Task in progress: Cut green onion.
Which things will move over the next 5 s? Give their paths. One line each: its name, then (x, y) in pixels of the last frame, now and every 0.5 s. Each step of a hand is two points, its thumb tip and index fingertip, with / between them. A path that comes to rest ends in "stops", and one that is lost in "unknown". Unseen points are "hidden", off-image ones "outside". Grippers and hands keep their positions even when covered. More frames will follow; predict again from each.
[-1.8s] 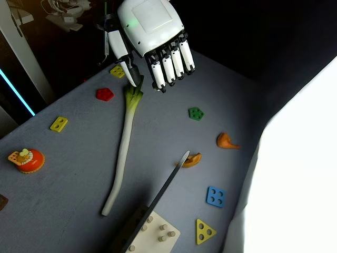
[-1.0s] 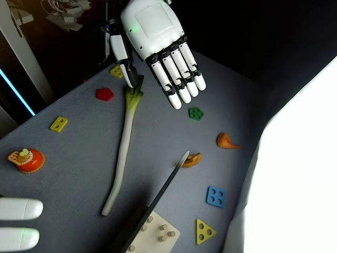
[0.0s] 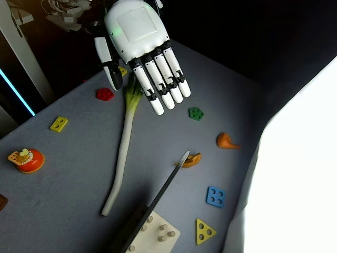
right robot hand: (117, 89)/(161, 114) (112, 88)/(151, 111) (106, 86)/(142, 109) (101, 90)/(140, 105) (95, 95)/(133, 107) (92, 97)/(128, 109) (93, 97)/(128, 108) (94, 97)/(128, 108) (92, 97)/(126, 107) (92, 98)/(126, 107) (94, 100)/(128, 108)

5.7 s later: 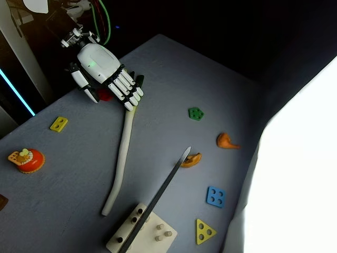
kitchen knife: (140, 225) (149, 223) (128, 204) (126, 156) (123, 148) (119, 151) (116, 154) (113, 158) (111, 162) (104, 172) (95, 183)
left robot hand: outside outside outside (79, 184)/(100, 208) (79, 170)/(96, 191) (88, 164)/(103, 184) (92, 162)/(106, 182) (89, 166)/(102, 186) (85, 170)/(99, 190) (73, 184)/(88, 205) (53, 206)/(70, 227)
right robot hand: (97, 102)/(132, 110) (96, 102)/(129, 111) (94, 103)/(127, 112) (93, 104)/(126, 113) (93, 104)/(126, 113) (92, 105)/(127, 113) (92, 105)/(127, 114) (91, 106)/(126, 114) (90, 107)/(126, 115) (90, 107)/(126, 115) (88, 108)/(125, 116)

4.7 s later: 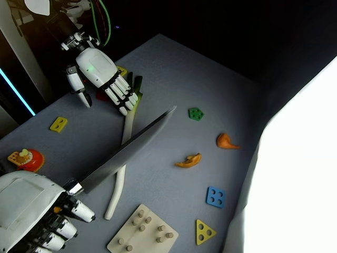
green onion: (125, 145) (123, 149) (123, 149) (124, 149) (124, 150) (124, 154) stops
kitchen knife: (100, 177) (93, 186) (95, 184) (104, 204) (115, 224) (131, 231) (136, 230) (139, 229) (136, 228) (133, 227) (138, 226)
left robot hand: (65, 192)/(82, 213) (48, 212)/(65, 232) (43, 216)/(65, 243) (44, 237)/(67, 249) (46, 252)/(69, 252) outside outside outside outside outside outside
right robot hand: (90, 107)/(126, 115) (88, 109)/(124, 116) (87, 110)/(125, 116) (87, 110)/(125, 116) (88, 110)/(125, 117) (92, 112)/(130, 120) (98, 112)/(139, 124) (99, 113)/(140, 130) (104, 112)/(144, 129) (113, 111)/(153, 126) (113, 111)/(152, 126)

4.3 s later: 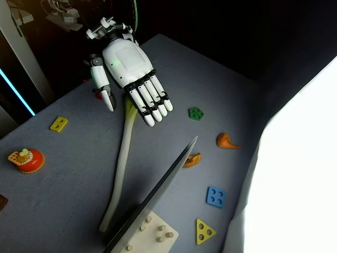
kitchen knife: (131, 228) (137, 226) (142, 225) (143, 224) (143, 224) (140, 224) stops
left robot hand: outside outside outside outside outside outside outside outside (71, 234)/(141, 250) (62, 196)/(121, 221) (47, 132)/(88, 172)
right robot hand: (113, 111)/(153, 126) (113, 111)/(152, 126) (113, 111)/(152, 126) (112, 111)/(152, 126) (113, 111)/(152, 126) (112, 111)/(152, 126) (113, 111)/(152, 126) (113, 111)/(152, 126) (112, 110)/(152, 125) (106, 108)/(145, 124) (95, 104)/(133, 122)

